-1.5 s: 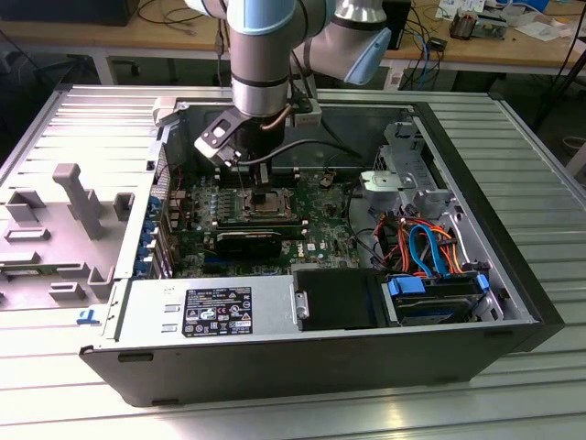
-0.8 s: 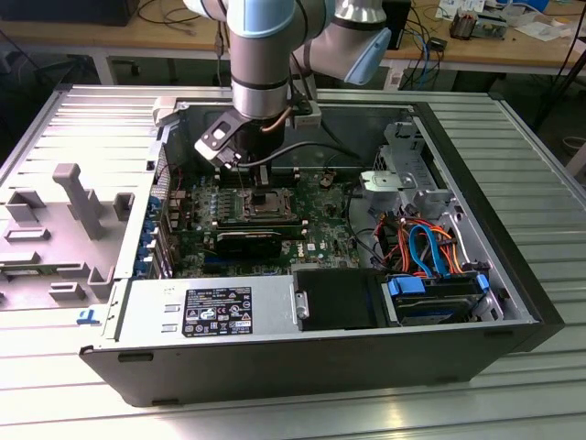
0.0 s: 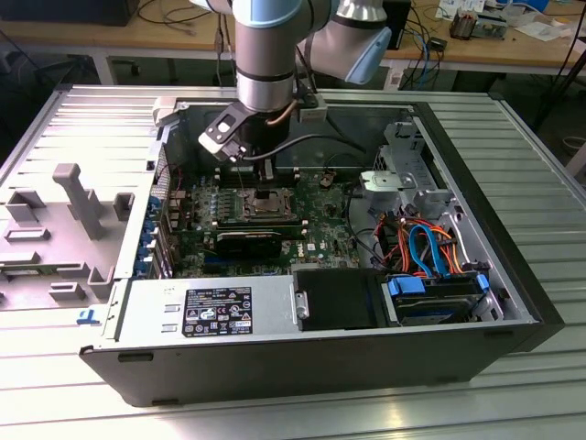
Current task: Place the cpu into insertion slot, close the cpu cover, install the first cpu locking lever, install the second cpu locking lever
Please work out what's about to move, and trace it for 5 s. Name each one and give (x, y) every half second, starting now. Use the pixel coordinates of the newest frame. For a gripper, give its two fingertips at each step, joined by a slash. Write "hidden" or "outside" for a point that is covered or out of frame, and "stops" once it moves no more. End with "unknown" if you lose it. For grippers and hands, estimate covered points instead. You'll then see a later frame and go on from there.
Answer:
gripper: (261, 197)/(260, 197) (270, 194)/(270, 194) (270, 190)/(270, 190) stops

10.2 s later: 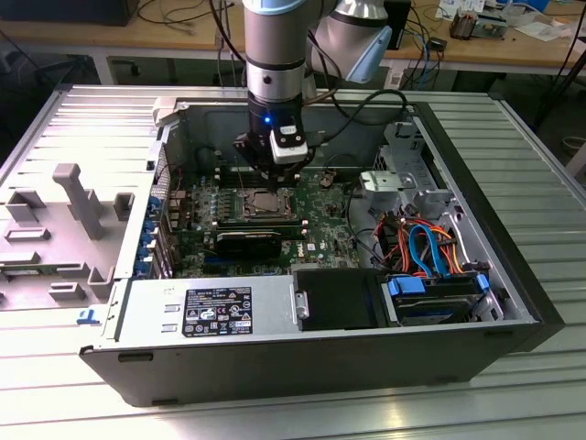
gripper: (274, 189)/(274, 189) (274, 189)/(274, 189) (275, 188)/(274, 188) (275, 188)/(275, 188) (275, 188)/(275, 188) (275, 188)/(274, 188) (271, 188)/(271, 188) (270, 187)/(269, 187) (268, 186)/(268, 186) (262, 185)/(262, 185) (252, 185)/(252, 185)

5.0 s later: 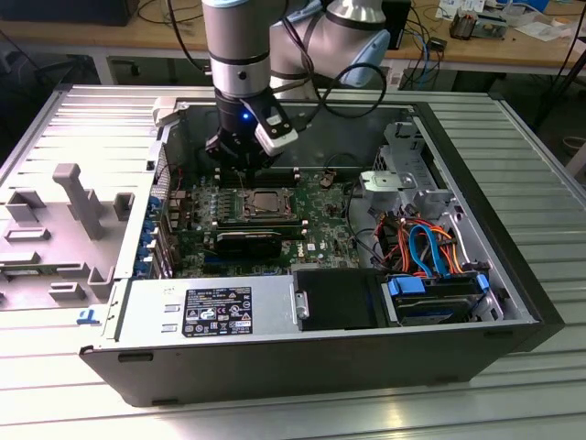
gripper: (252, 185)/(252, 185) (246, 182)/(246, 182) (240, 179)/(240, 179) (230, 178)/(230, 178) (228, 174)/(228, 174) (228, 170)/(228, 170) (230, 165)/(229, 165) (236, 165)/(236, 165) stops

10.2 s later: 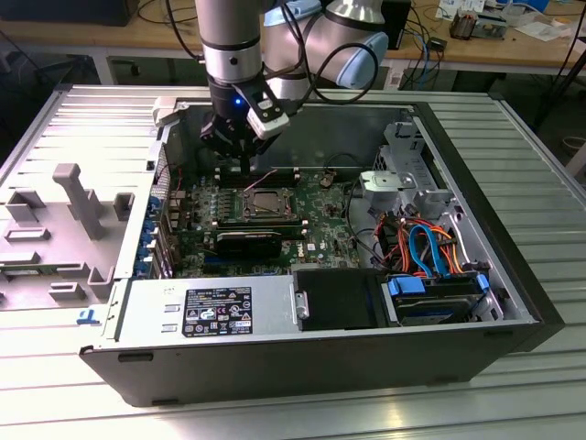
gripper: (246, 172)/(246, 172) (246, 173)/(246, 173) (246, 173)/(246, 173) (246, 174)/(246, 175) (246, 175)/(246, 175) (246, 176)/(246, 176) (247, 178)/(246, 178) (248, 180)/(247, 181) (249, 182)/(248, 182) stops

